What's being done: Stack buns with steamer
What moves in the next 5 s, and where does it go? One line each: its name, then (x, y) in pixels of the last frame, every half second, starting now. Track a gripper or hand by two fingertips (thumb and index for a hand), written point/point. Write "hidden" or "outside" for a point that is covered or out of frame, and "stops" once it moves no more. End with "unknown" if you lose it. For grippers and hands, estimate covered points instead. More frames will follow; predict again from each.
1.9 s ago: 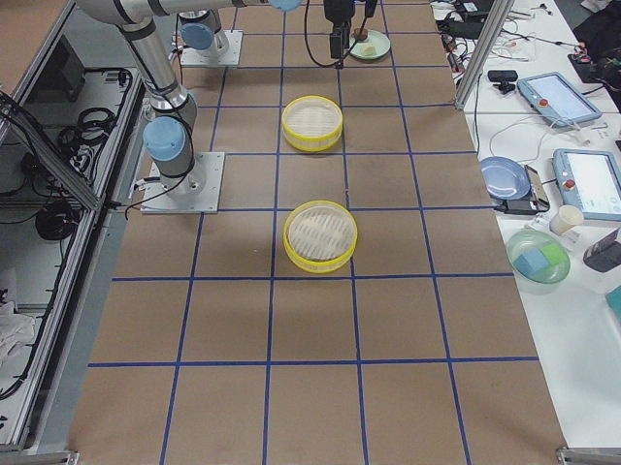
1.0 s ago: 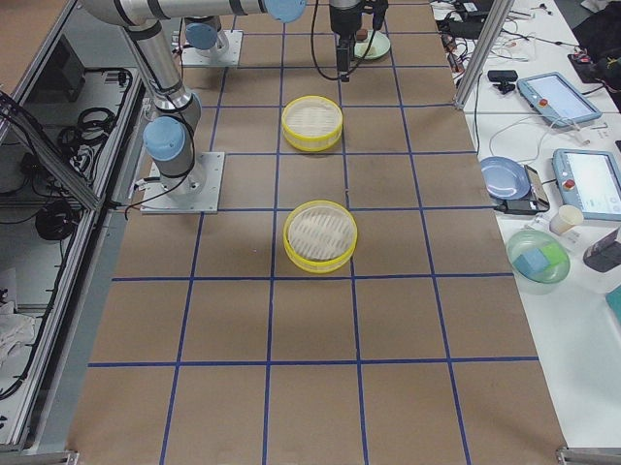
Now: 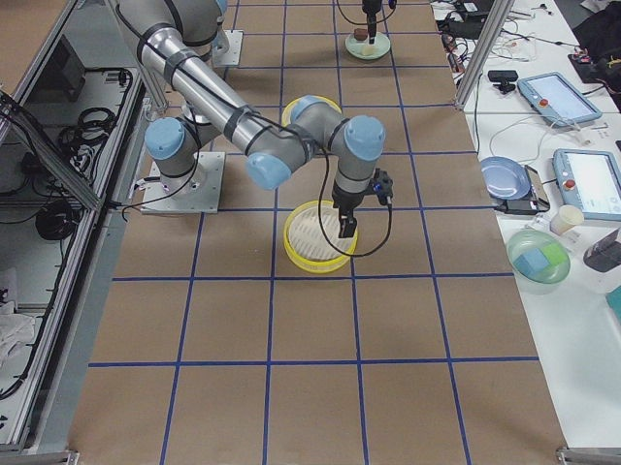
yellow steamer basket: (320, 235) (322, 238) (323, 240) (321, 225) (321, 200) (327, 169) (331, 141) (329, 129) (327, 118) (322, 111) (316, 109)
white bun: (367, 49) (368, 45) (369, 42) (360, 53) (353, 63) hidden hidden hidden hidden hidden hidden
left gripper: (344, 237)/(348, 232) (341, 254)/(345, 248) (338, 270)/(342, 264) (334, 257)/(338, 251) (331, 232)/(336, 225) (332, 198)/(337, 192) (332, 169)/(337, 162) (328, 155)/(332, 148) (323, 141)/(327, 135) (318, 132)/(321, 126) (313, 127)/(316, 121)
right gripper: (372, 44)/(372, 37) (371, 42)/(370, 36) (370, 41)/(369, 35) (360, 53)/(359, 47) (344, 71)/(344, 64) (322, 91)/(323, 84) (308, 103)/(309, 97) (324, 82)/(324, 75) (341, 60)/(340, 53) (353, 40)/(353, 34) (361, 29)/(361, 23)

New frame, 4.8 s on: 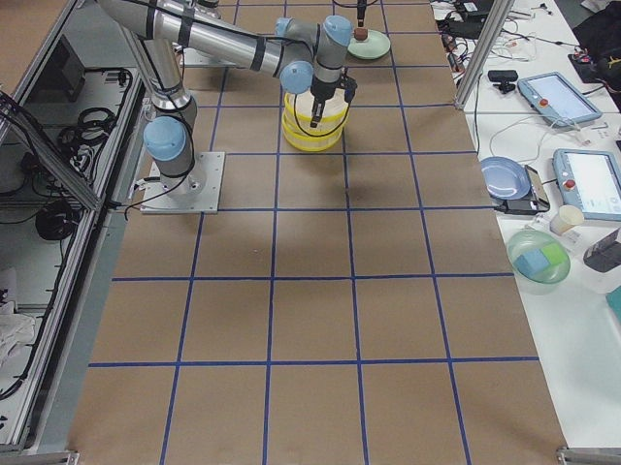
brown bun: (360, 34) (360, 34) (360, 34) (359, 33) (358, 33) (351, 39) (328, 63) (304, 96) (296, 108) stops
left gripper: (313, 127)/(316, 121) (313, 128)/(316, 122) (314, 129)/(317, 123) (317, 129)/(320, 123) (319, 130)/(322, 124) (327, 118)/(330, 113) (343, 83)/(344, 78) (341, 64)/(341, 58) (341, 60)/(341, 54) stops
right gripper: (361, 27)/(361, 21) (361, 32)/(362, 27) (361, 36)/(361, 30) (359, 35)/(360, 29) (358, 34)/(359, 29) (351, 40)/(352, 34) (330, 62)/(330, 55) (308, 90)/(307, 82) (315, 87)/(308, 79) outside outside

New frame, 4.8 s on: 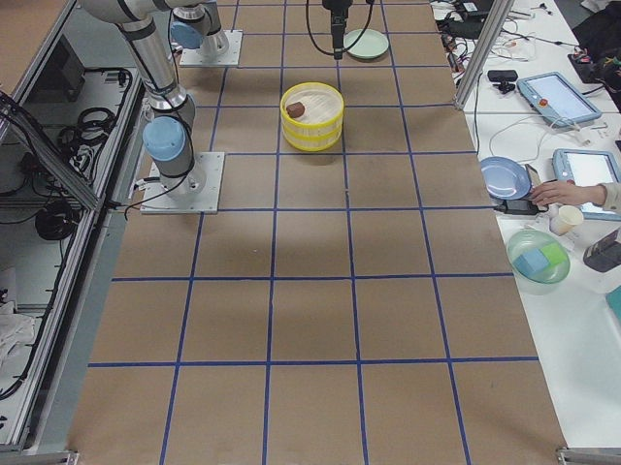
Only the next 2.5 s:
human hand: (539, 184)/(529, 192) (537, 184)/(529, 191) (535, 183)/(529, 191) (535, 184)/(528, 193) (542, 184)/(534, 195) (596, 182)/(590, 189)

